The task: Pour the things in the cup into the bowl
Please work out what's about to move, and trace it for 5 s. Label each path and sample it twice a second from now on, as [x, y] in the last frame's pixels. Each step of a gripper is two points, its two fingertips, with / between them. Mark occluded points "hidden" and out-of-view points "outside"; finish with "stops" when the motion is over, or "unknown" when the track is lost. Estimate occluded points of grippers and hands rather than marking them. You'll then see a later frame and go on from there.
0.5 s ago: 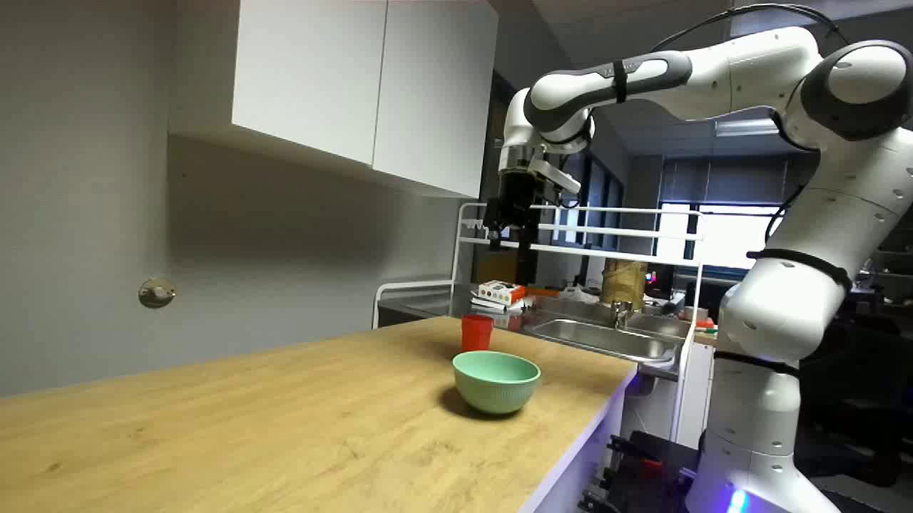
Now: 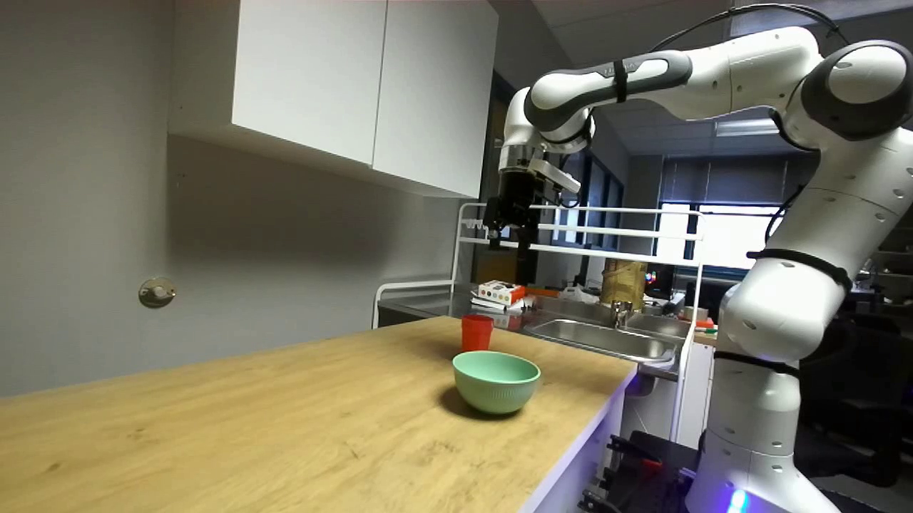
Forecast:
red plastic cup: [476, 336] [476, 336] [476, 336] [476, 336] [476, 336] [472, 334] [467, 330] [459, 322] [459, 309] [470, 308] [485, 312]
gripper: [519, 258]/[495, 252] [517, 263]/[492, 257] [511, 281]/[490, 274] [506, 305]/[486, 297] [500, 320]/[480, 314] [491, 326]/[480, 323] [482, 320]/[481, 320] [467, 308]/[466, 308] [469, 289]/[468, 289] [487, 292]/[486, 293] [495, 306]/[494, 307]

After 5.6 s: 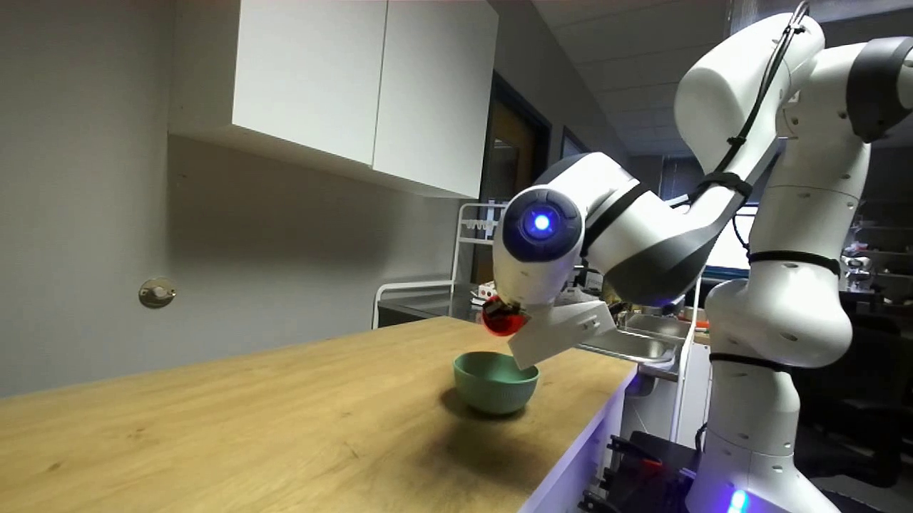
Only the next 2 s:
red plastic cup: [504, 316] [516, 292] [523, 280] stops
gripper: [517, 305]/[515, 306] [532, 287]/[530, 288] [543, 279]/[541, 279] stops

